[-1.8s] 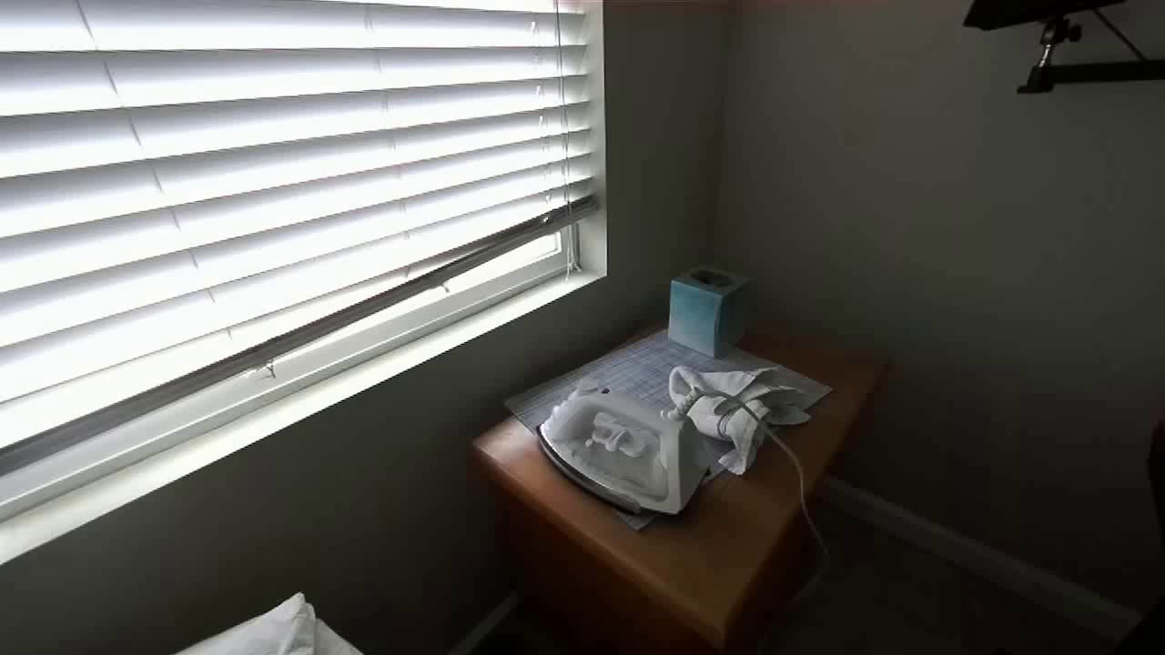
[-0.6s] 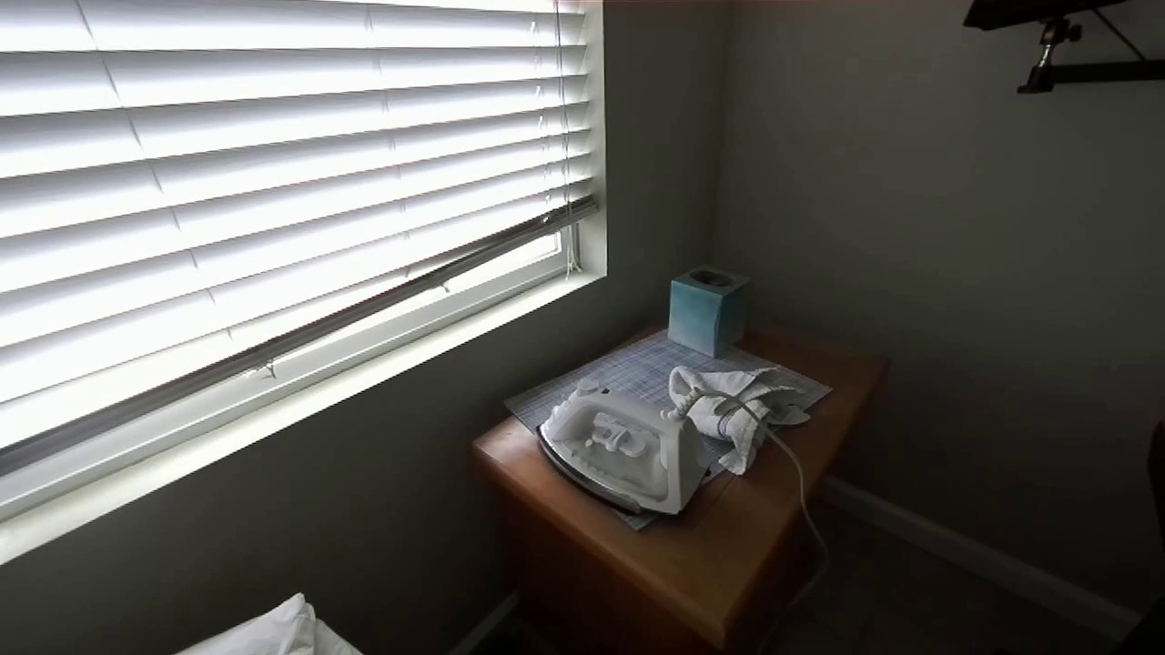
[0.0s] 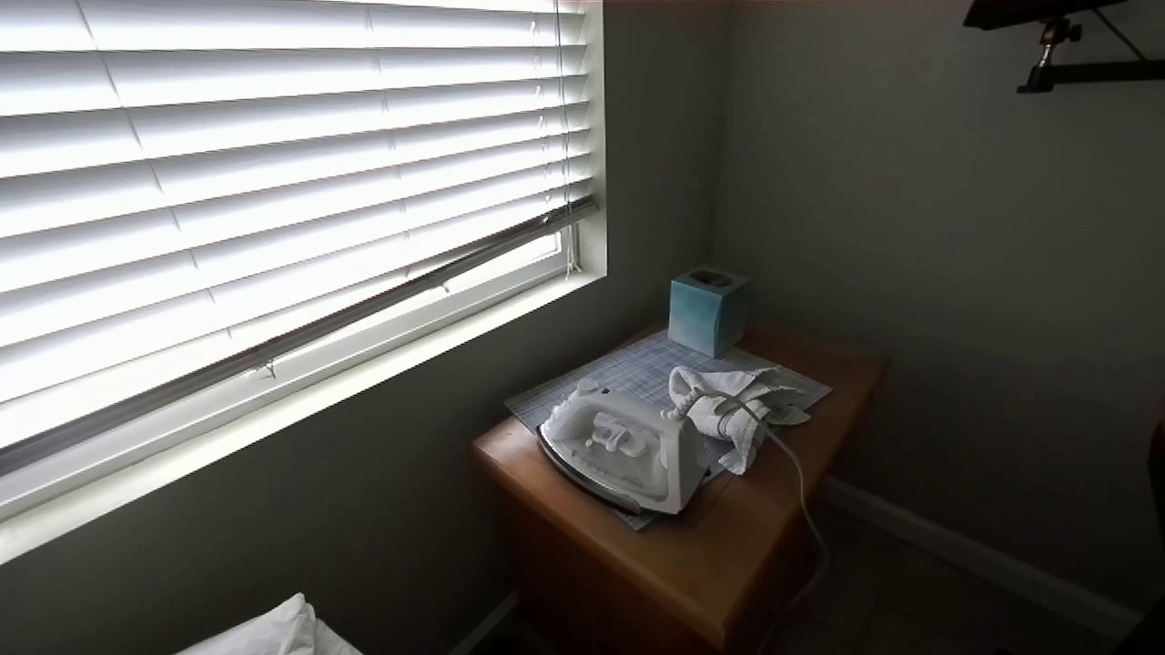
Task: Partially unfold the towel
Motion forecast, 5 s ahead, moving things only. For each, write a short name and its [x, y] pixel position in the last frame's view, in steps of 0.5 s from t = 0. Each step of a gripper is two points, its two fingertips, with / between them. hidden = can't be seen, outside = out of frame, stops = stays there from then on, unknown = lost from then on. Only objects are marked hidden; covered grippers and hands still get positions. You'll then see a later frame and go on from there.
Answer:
gripper: [980, 21]/[975, 27] [994, 58]/[978, 62] [950, 150]/[933, 163] [885, 214]/[895, 241] [867, 257]/[889, 287] [864, 254]/[885, 284] [832, 278]/[851, 313] [789, 331]/[810, 368] [766, 338]/[787, 372] [760, 359]/[774, 381] [764, 372]/[766, 375]

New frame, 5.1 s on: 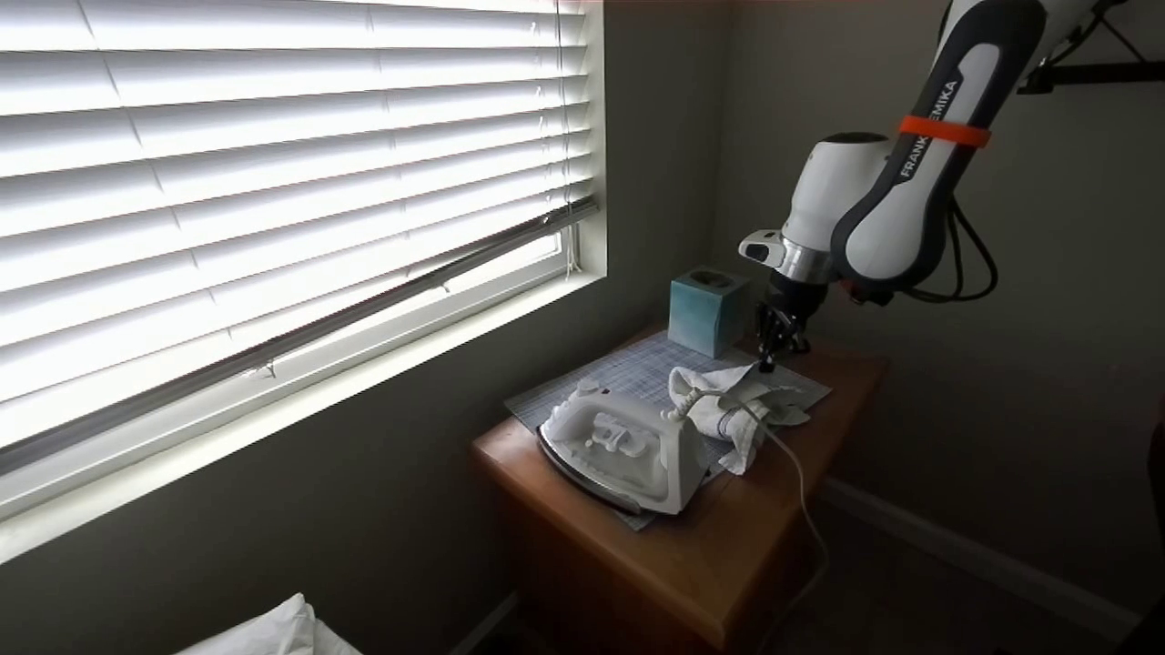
white striped towel: [735, 406] [740, 392] [731, 361] [692, 336] [668, 308] [644, 280] [643, 297] [647, 324] [665, 344] [704, 355] [730, 362]
gripper: [765, 371]/[766, 373] [773, 338]/[774, 340] [748, 252]/[749, 253] [699, 162]/[699, 163] [699, 157]/[699, 158] [660, 147]/[660, 149] [628, 136]/[628, 137] [651, 208]/[651, 210] [730, 269]/[730, 271] [802, 300]/[803, 302] [830, 309]/[835, 316]

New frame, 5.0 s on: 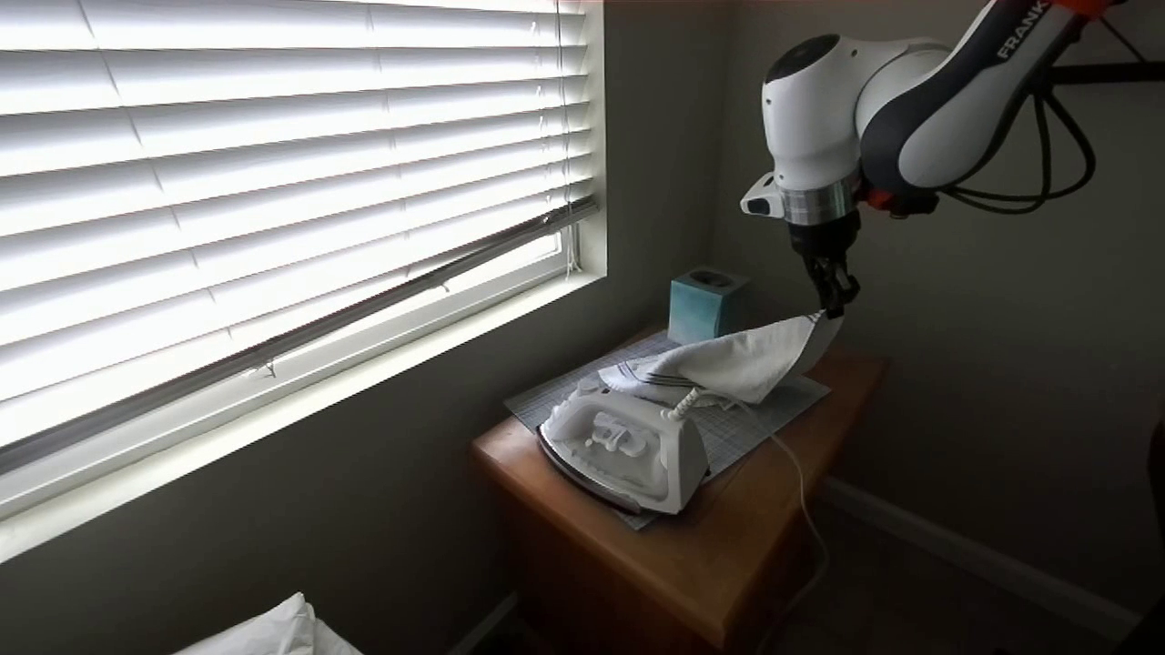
gripper: [830, 309]/[835, 316] [770, 270]/[788, 294] [739, 279]/[767, 311] [746, 284]/[769, 323] [782, 344]/[790, 397] [795, 375]/[785, 428] [795, 373]/[783, 426] [777, 392]/[756, 444] [757, 392]/[725, 436] [749, 386]/[719, 421] [739, 401]/[728, 414]

